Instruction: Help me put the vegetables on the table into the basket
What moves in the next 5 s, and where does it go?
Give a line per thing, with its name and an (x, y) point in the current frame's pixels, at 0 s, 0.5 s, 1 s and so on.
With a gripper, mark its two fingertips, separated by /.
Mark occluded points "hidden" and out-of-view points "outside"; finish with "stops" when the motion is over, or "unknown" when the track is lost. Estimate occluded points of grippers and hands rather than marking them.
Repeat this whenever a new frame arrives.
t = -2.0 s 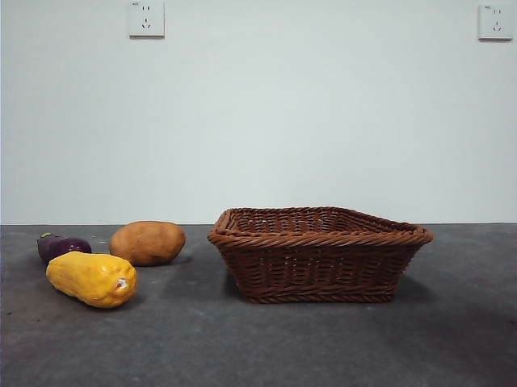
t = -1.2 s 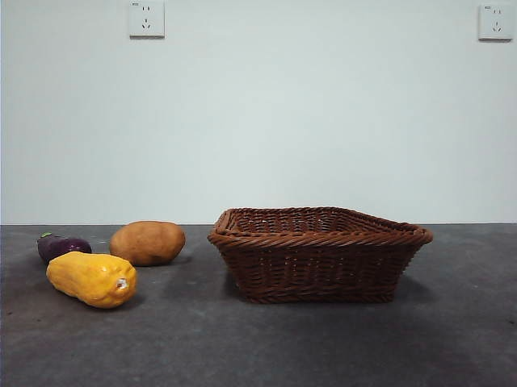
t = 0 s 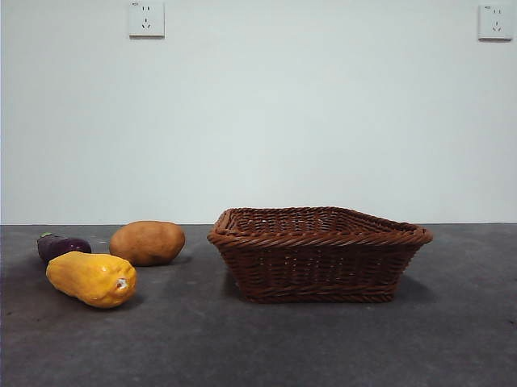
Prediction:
brown wicker basket: (320, 253) (320, 253) (320, 253) (320, 253) (320, 252) (330, 226) (365, 82) (365, 50) (364, 45) (363, 45) (375, 52)
yellow squash: (91, 279) (91, 279) (91, 279) (91, 279) (91, 279) (91, 279) (91, 279) (91, 279) (91, 279) (95, 279) (100, 259)
left gripper: outside outside outside (0, 53)/(28, 8) (0, 58)/(31, 13) (2, 110)/(45, 65) (26, 227)/(115, 181) (25, 255)/(130, 225) (19, 285)/(131, 265) (61, 286)/(118, 268) (84, 249)/(130, 252)
right gripper: outside outside (378, 117)/(442, 154) (340, 208)/(400, 225) (356, 234)/(381, 238) (357, 200)/(365, 202) (391, 50)/(399, 52) (396, 19)/(404, 21) (396, 14)/(404, 16) (395, 14)/(403, 16) (401, 21)/(409, 23)

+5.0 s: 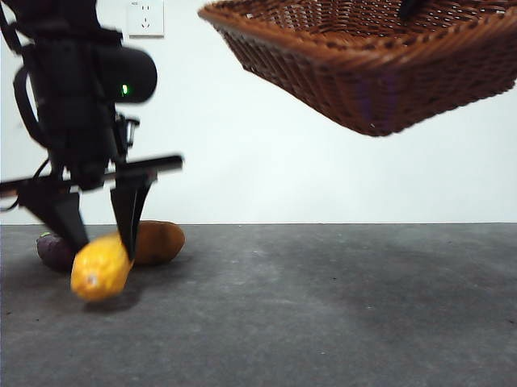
brown wicker basket: (375, 50) (377, 102) (304, 150) (277, 165) (283, 169) (378, 101) (394, 49) (401, 41) (403, 43) (404, 50) (397, 97)
yellow squash: (102, 267) (66, 68) (114, 19) (228, 159) (238, 173) (344, 107) (396, 42) (416, 32) (420, 34) (419, 43) (398, 98)
brown potato: (147, 243) (147, 243) (147, 243) (147, 243) (147, 243) (147, 243) (147, 243) (147, 243) (147, 243) (144, 225) (143, 114)
left gripper: (86, 258)/(131, 260) (57, 53)/(104, 57) (90, 17)/(142, 2) (209, 156)/(260, 142) (211, 154)/(292, 79) (80, 44)/(133, 28) (126, 172)/(129, 165) (154, 224)/(145, 218) (156, 249)/(148, 240) (158, 226)/(149, 221) (158, 106)/(139, 110)
right gripper: (402, 19)/(410, 21) (395, 74)/(403, 77) (326, 118)/(334, 120) (298, 128)/(306, 131) (306, 133)/(314, 135) (393, 71)/(401, 73) outside outside outside outside (418, 60)/(426, 63)

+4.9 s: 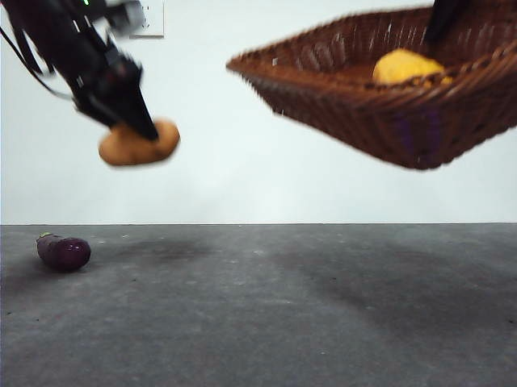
brown wicker basket: (406, 81) (362, 150) (310, 182) (305, 206) (314, 197) (352, 172) (371, 158) (369, 157) (368, 157) (368, 157) (358, 165)
yellow squash: (415, 81) (336, 152) (280, 182) (272, 203) (281, 192) (323, 170) (347, 157) (350, 156) (351, 157) (350, 157) (335, 161)
brown potato: (139, 143) (173, 46) (243, 137) (238, 168) (223, 162) (273, 142) (301, 129) (299, 128) (299, 127) (299, 127) (278, 136)
purple eggplant: (64, 252) (64, 252) (64, 252) (64, 252) (64, 252) (64, 252) (64, 252) (64, 252) (62, 252) (93, 155) (116, 26)
left gripper: (154, 139)/(137, 139) (187, 29)/(162, 39) (259, 132)/(236, 131) (264, 169)/(239, 161) (232, 173)/(210, 161) (84, 167)/(125, 160) (10, 196)/(87, 192) (28, 245)/(91, 241) (43, 250)/(82, 249) (76, 154)/(106, 154) (99, 26)/(120, 23)
right gripper: (429, 42)/(437, 45) (373, 120)/(381, 123) (323, 147)/(331, 149) (318, 168)/(326, 170) (329, 159)/(337, 162) (368, 138)/(376, 140) (388, 125)/(396, 127) (386, 124)/(394, 127) (386, 124)/(394, 127) (386, 124)/(394, 127) (372, 131)/(380, 133)

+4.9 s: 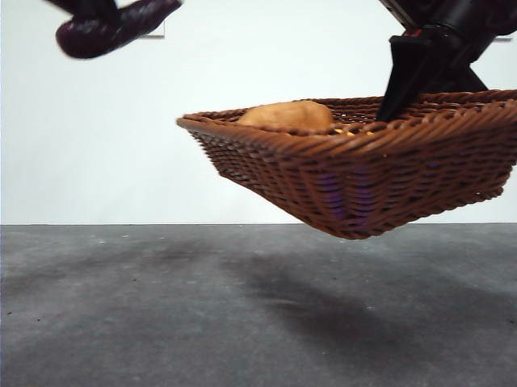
brown wicker basket: (365, 158) (331, 192) (331, 180) (330, 178) (338, 178) (357, 177) (382, 179) (436, 220) (428, 250) stops
yellow squash: (345, 154) (297, 186) (289, 179) (288, 177) (295, 177) (313, 175) (340, 178) (399, 223) (396, 251) stops
brown potato: (285, 130) (253, 161) (269, 156) (272, 154) (278, 154) (292, 153) (319, 157) (376, 199) (373, 227) stops
purple eggplant: (116, 26) hidden (326, 91) (341, 128) (361, 163) (379, 160) (403, 163) (458, 205) (452, 245) stops
left gripper: (99, 26)/(120, 23) outside (309, 107)/(332, 66) (315, 120)/(358, 67) (286, 101)/(350, 32) outside outside outside outside outside outside
right gripper: (379, 124)/(387, 127) (345, 157)/(353, 159) (354, 151)/(361, 153) (355, 150)/(362, 152) (361, 150)/(368, 153) (377, 150)/(384, 152) (400, 153)/(407, 156) (456, 189)/(464, 192) (454, 230)/(464, 233) (448, 198)/(482, 209) outside

